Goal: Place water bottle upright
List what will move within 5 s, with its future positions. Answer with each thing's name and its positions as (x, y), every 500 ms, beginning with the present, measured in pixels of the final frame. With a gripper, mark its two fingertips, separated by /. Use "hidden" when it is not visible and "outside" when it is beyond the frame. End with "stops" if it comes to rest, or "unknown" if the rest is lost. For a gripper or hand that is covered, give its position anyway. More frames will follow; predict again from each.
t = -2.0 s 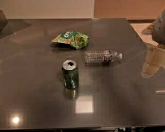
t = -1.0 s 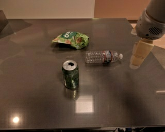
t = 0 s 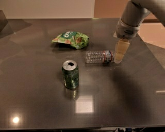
clear plastic water bottle: (103, 57) (103, 57) (103, 57) (103, 56) (104, 54) (106, 50) (110, 42) (110, 38) (112, 38) (113, 35) (113, 29)
robot gripper with tan fingers: (117, 62)/(114, 36) (113, 64)/(109, 40) (111, 66)/(106, 44) (110, 66)/(105, 47) (110, 62)/(106, 48) (111, 56)/(108, 46) (117, 45)/(111, 35) (118, 41)/(110, 31) (119, 39)/(110, 30) (121, 36)/(109, 27) (121, 30)/(108, 23)

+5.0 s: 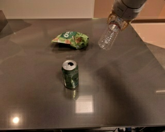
clear plastic water bottle: (113, 29) (114, 28) (115, 28) (116, 28) (120, 25) (119, 25) (120, 25) (120, 30) (119, 36) (118, 41) (114, 45)
robot gripper with tan fingers: (121, 30)/(108, 23) (122, 28)/(109, 22) (121, 27)/(109, 23) (117, 24)/(110, 24) (117, 20)/(112, 21) (116, 20)/(111, 21) (116, 19)/(112, 22) (117, 24)/(113, 28) (116, 29)/(112, 35) (115, 34)/(111, 41) (112, 39)/(108, 45)

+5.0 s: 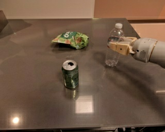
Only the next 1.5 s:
clear plastic water bottle: (114, 45) (113, 48) (113, 50) (113, 51)
robot gripper with tan fingers: (112, 39)/(108, 45) (111, 41)/(107, 47) (112, 43)/(106, 50) (112, 44)/(106, 52)

